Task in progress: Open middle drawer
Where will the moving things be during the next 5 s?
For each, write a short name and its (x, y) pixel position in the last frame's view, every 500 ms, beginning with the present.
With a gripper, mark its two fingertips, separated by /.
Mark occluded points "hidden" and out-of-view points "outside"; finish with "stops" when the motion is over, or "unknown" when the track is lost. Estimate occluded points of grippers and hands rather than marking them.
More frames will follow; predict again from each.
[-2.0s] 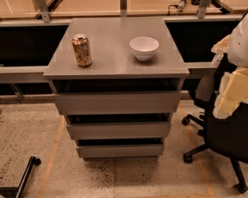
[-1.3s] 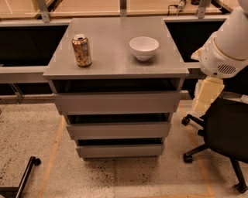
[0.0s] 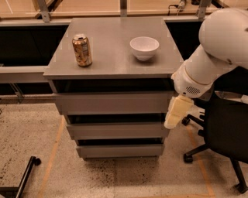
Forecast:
robot gripper: (169, 126)/(172, 77) (161, 126)/(165, 80) (157, 125)/(162, 83) (155, 131)/(160, 90) (153, 137)/(159, 97) (151, 139)/(156, 104) (150, 142)/(157, 110) (149, 144)/(156, 112) (148, 146)/(155, 115) (146, 148)/(153, 118) (145, 149)/(152, 121)

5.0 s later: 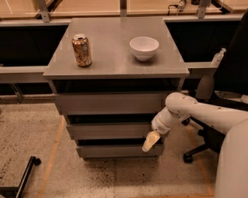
grey drawer: (119, 127) (119, 127) (119, 127) (119, 127) (119, 127) (118, 128) (118, 130) (118, 132) stops
robot gripper: (145, 149)/(152, 121) (146, 148)/(154, 120) (148, 145)/(155, 117) (147, 143)/(156, 117) (146, 143)/(155, 118) (146, 142)/(155, 120) (146, 140)/(155, 122) (148, 138)/(152, 127) (147, 140)/(151, 129) (145, 147)/(152, 127) (145, 150)/(154, 127)

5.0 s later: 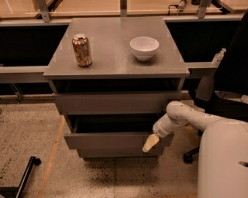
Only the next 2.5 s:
grey drawer: (119, 133) (119, 135) (119, 138) (119, 145) stops
robot gripper: (145, 150)/(154, 127) (146, 153)/(154, 132) (148, 155)/(153, 139) (149, 160)/(154, 143) (148, 162)/(155, 143) (148, 162)/(156, 142)

